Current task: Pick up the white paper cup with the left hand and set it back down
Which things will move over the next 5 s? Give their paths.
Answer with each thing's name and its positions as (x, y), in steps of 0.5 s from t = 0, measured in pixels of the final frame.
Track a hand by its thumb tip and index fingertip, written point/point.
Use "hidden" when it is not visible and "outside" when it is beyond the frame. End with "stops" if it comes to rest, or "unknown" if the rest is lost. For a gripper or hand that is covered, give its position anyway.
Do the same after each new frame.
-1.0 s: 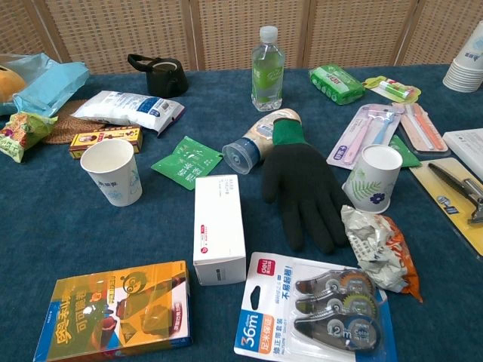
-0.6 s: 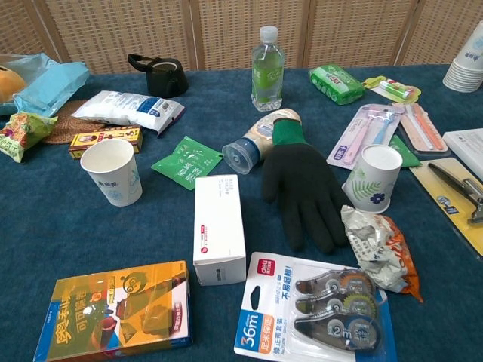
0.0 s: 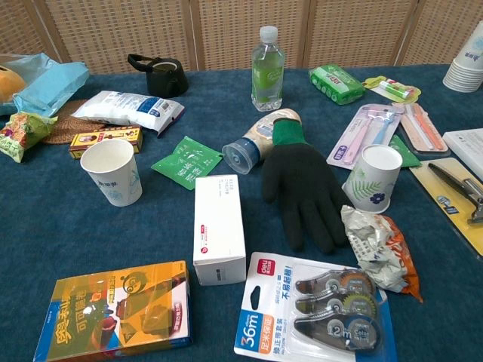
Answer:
white paper cup with blue print: (112, 173) (112, 173) (112, 173) (112, 173) (110, 177) (76, 141) (69, 163) (100, 179) stops
left robot hand: outside outside (43, 182)/(88, 123) (80, 181)/(117, 127) (95, 175)/(123, 142) (58, 137)/(91, 115) (51, 160)/(88, 146) (75, 173)/(138, 136) (43, 177)/(93, 126) (35, 202)/(85, 146) (46, 198)/(86, 156)

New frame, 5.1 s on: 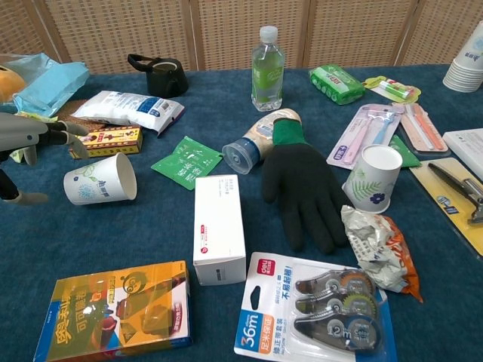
white paper cup with blue print: (101, 180) (101, 180) (101, 180) (101, 179) (97, 166) (77, 143) (72, 148) (75, 160) (85, 174) (99, 182) (95, 183)
left robot hand: (48, 198)/(86, 157) (51, 204)/(87, 164) (62, 203)/(90, 165) (73, 198)/(97, 160) (73, 181)/(91, 148) (48, 146)/(80, 121) (40, 147)/(83, 129) (45, 154)/(94, 142) (51, 159)/(107, 142) (44, 142)/(112, 109) (0, 92)/(49, 60)

